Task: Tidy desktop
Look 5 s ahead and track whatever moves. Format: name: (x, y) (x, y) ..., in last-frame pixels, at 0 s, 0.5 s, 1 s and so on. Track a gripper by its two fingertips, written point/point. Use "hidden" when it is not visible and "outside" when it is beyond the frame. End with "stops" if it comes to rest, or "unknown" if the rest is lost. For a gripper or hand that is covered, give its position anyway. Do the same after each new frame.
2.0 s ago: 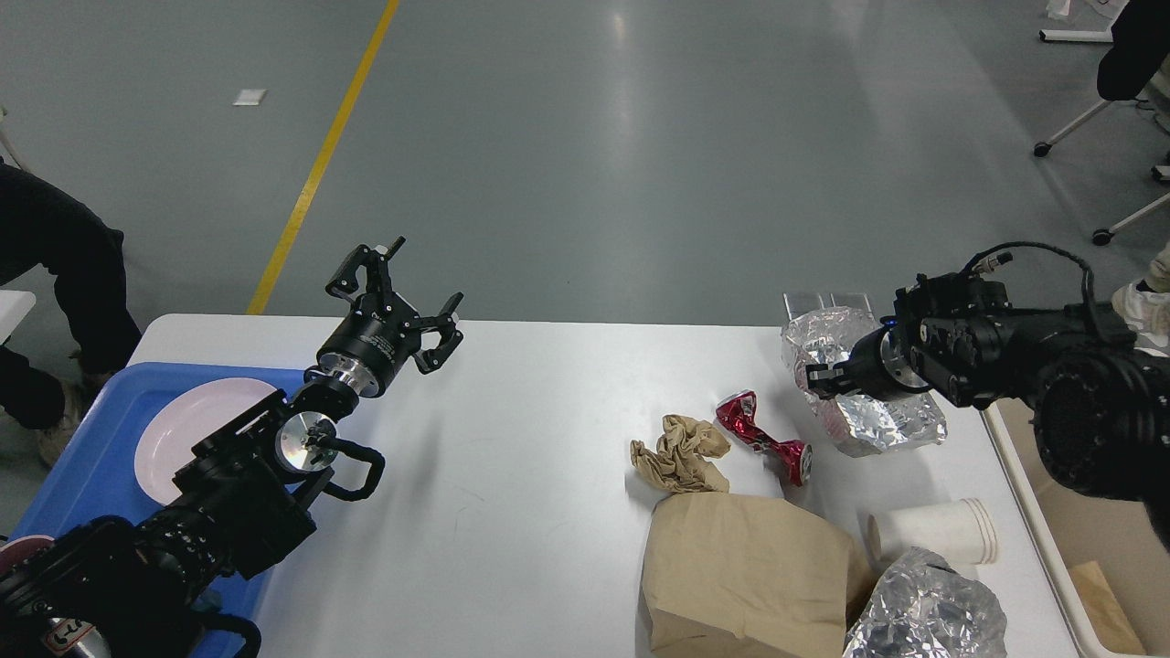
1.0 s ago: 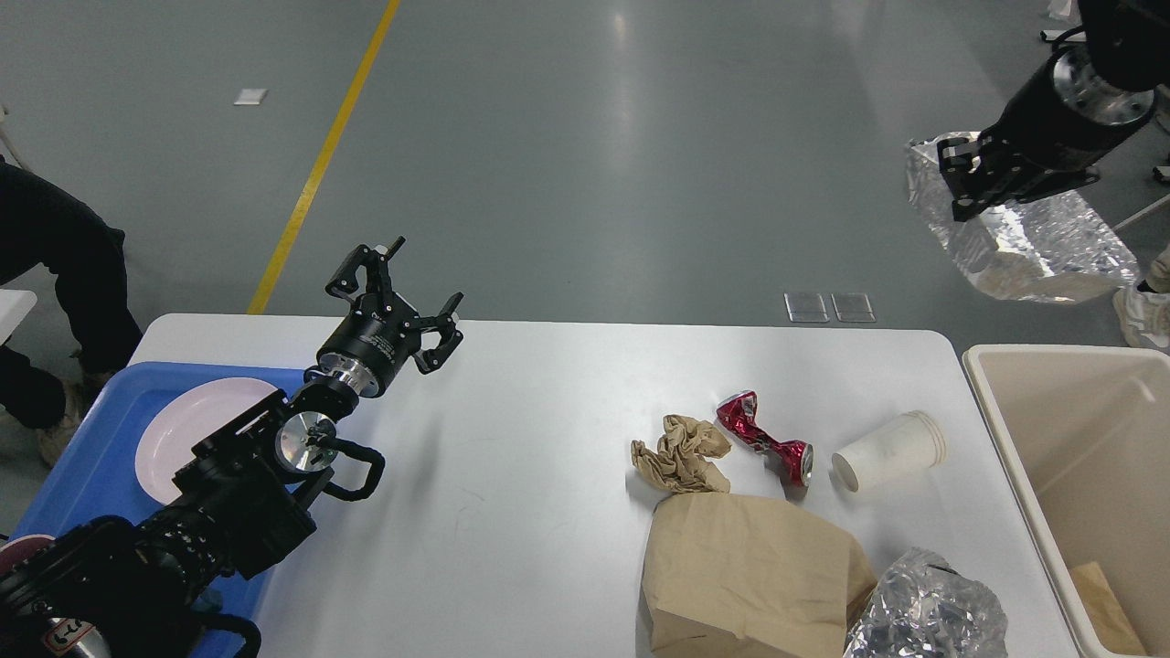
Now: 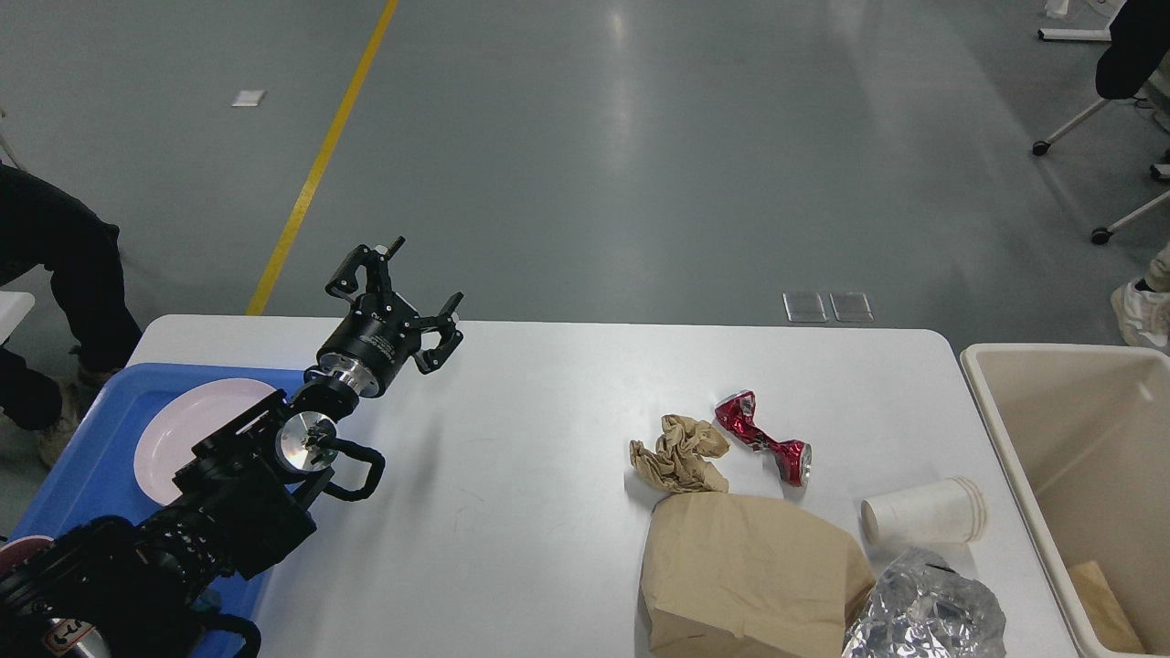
aluminium foil tray: hidden hidden (1142, 473) (1089, 552) (1071, 578) stops
white paper cup: (925, 514) (909, 478) (897, 461) (903, 470) (905, 471) (899, 463) (897, 461) (896, 459) (897, 460) stops
robot's right gripper: outside outside (1146, 406)/outside (1106, 415)/outside (1099, 308)/outside (957, 274)/(1044, 292) (783, 323)/(862, 310) (683, 403)/(752, 389) (668, 429)/(731, 418) (674, 456)/(735, 449) (669, 447)/(701, 447)

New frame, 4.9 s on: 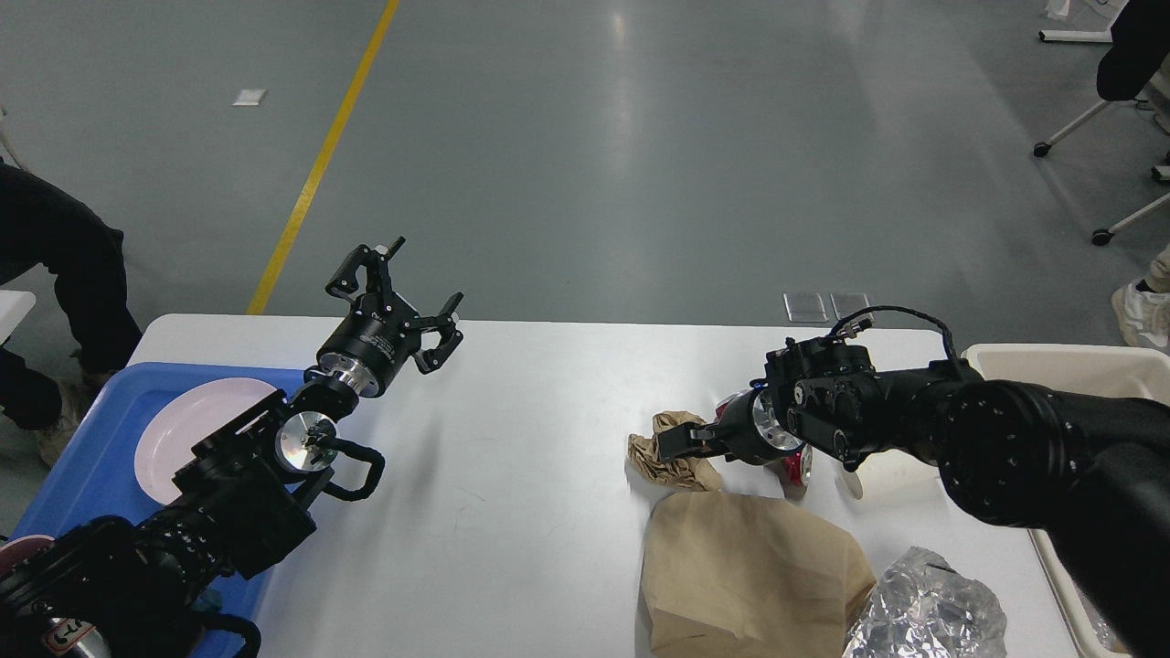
crumpled brown paper ball: (675, 453) (684, 444) (729, 428) (820, 334) (913, 240) (1024, 235) (1123, 261) (1158, 322) (1088, 428) (1057, 505) (1055, 525)
robot's right gripper: (662, 456)/(719, 454) (693, 461)/(693, 461) (732, 420)/(732, 420) (772, 408)/(772, 408) (904, 236)/(904, 236) (1036, 220)/(1036, 220) (1155, 254)/(1155, 254) outside (1112, 386)/outside (1086, 389)/(1159, 426) (1075, 268)/(1144, 305)

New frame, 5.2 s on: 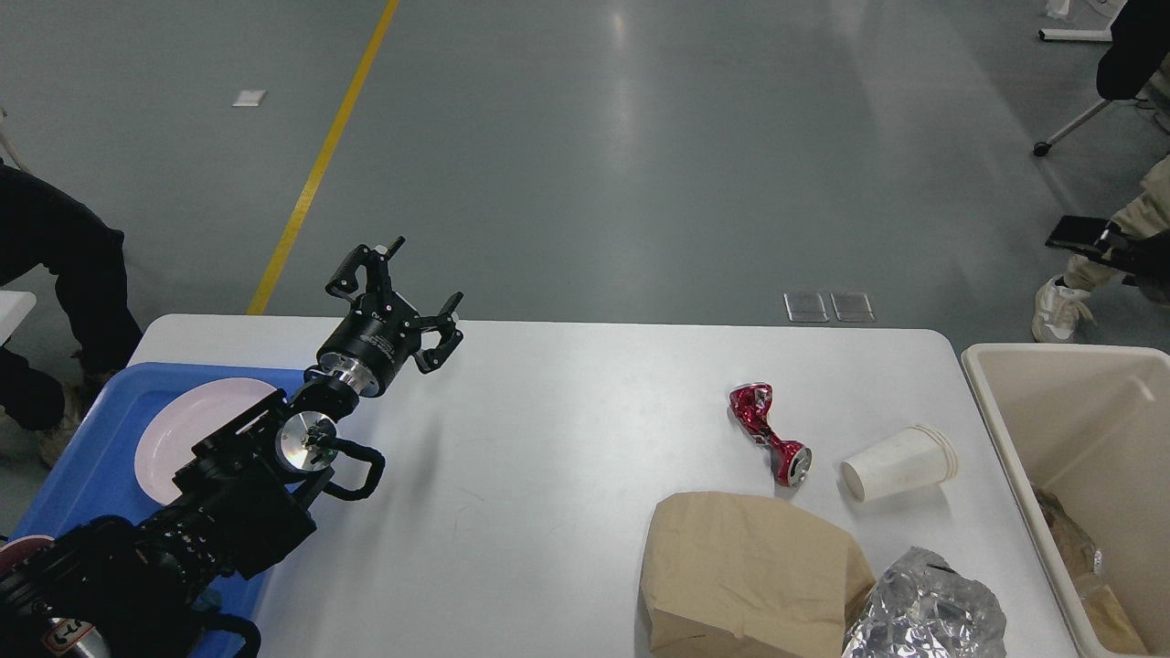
crumpled aluminium foil container: (925, 614) (925, 614) (925, 614) (925, 614) (925, 614) (925, 614) (925, 614) (925, 614) (925, 613) (924, 604) (931, 565)
brown paper bag: (753, 579) (753, 579) (753, 579) (753, 579) (753, 579) (753, 579) (753, 579) (753, 579) (753, 579) (740, 571) (709, 552)
robot's right gripper: (1052, 238)/(1123, 272) (990, 300)/(1075, 323) (906, 396)/(985, 414) (854, 446)/(926, 458) (936, 506)/(1016, 526) (978, 550)/(1065, 580) (986, 606)/(1076, 646) (960, 608)/(1043, 648) (970, 606)/(997, 620) (992, 604)/(992, 604) (1017, 605)/(1017, 605)

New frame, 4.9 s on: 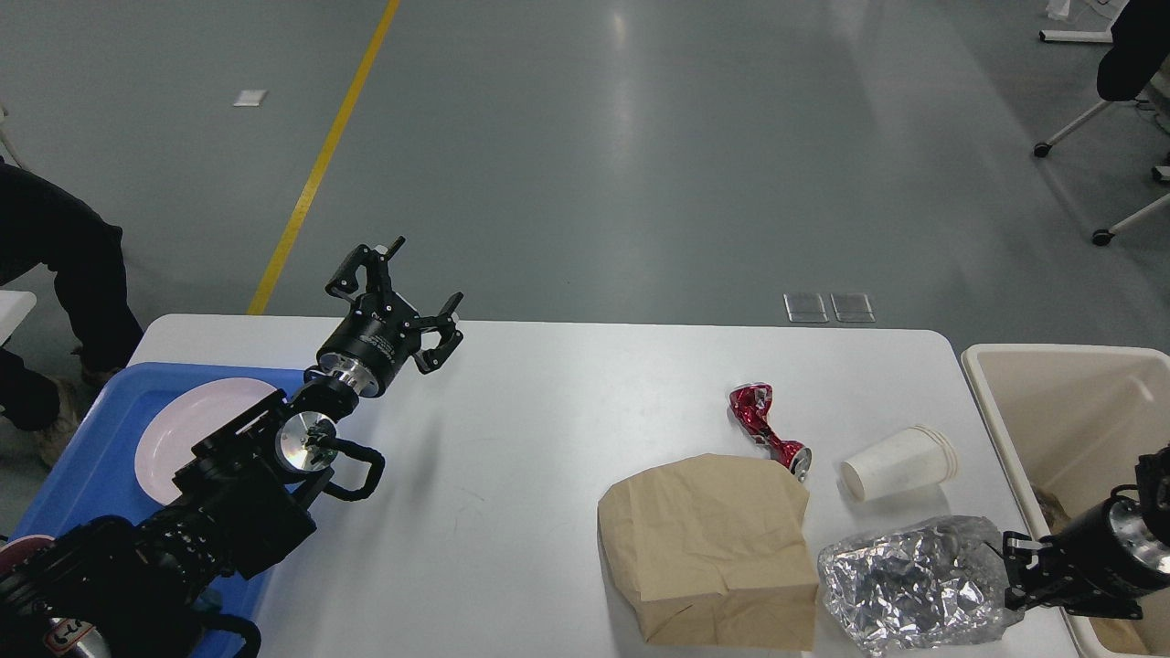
crumpled aluminium foil container: (920, 583) (978, 493) (1039, 367) (1094, 324) (1119, 350) (1110, 453) (1078, 470) (1076, 482) (1083, 490) stops
robot's right gripper: (1008, 607)/(1008, 607) (1079, 547)/(1079, 547) (1157, 376)/(1157, 376) outside outside outside (1164, 335)/outside (1039, 306)/(1123, 295) (888, 334)/(946, 288) (775, 383)/(826, 340) (723, 428)/(779, 399)

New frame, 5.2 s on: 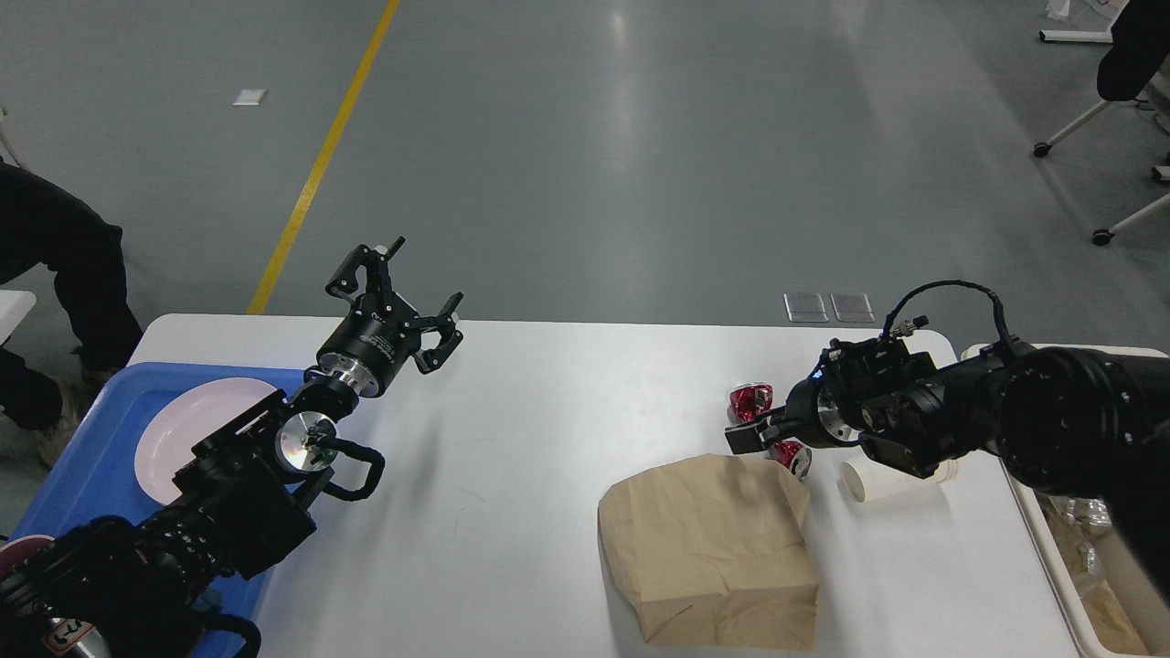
crushed red can: (770, 435) (770, 435) (769, 437) (777, 411) (805, 328) (834, 245) (939, 114) (1155, 88) hidden hidden (1103, 379)
brown paper bag: (709, 552) (711, 570) stops
robot's right gripper: (733, 436)/(789, 409) (749, 468)/(805, 443) (753, 466)/(796, 451) (792, 475)/(792, 475) (809, 436)/(809, 436) (855, 338)/(855, 338) (937, 147)/(937, 147) outside outside outside (1097, 406)/(1140, 431)

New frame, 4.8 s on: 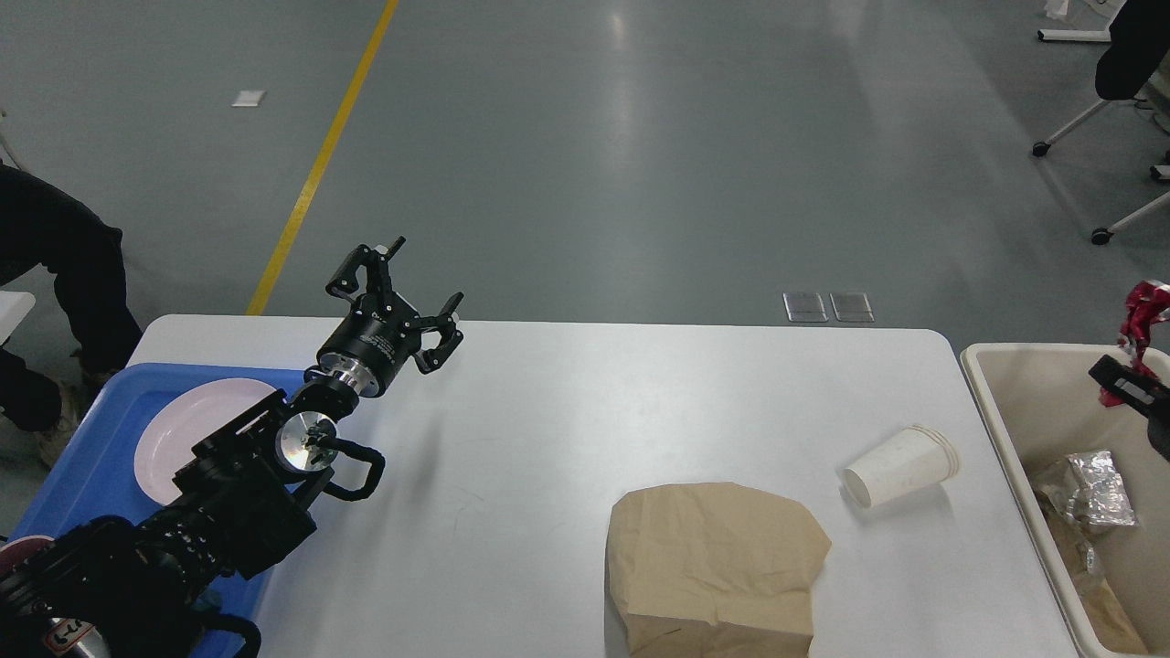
crushed red can: (1135, 342) (1057, 431) hidden hidden hidden hidden hidden hidden hidden hidden hidden
robot's right gripper: (1124, 387)/(1124, 387) (1096, 403)/(1164, 443) (1093, 400)/(1163, 441) (1076, 423)/(1150, 460) (1089, 338)/(1164, 377) (1018, 369)/(1095, 417) (927, 426)/(996, 480) (848, 434)/(906, 483) (836, 457)/(888, 503) (847, 447)/(900, 488) (838, 445)/(891, 483)

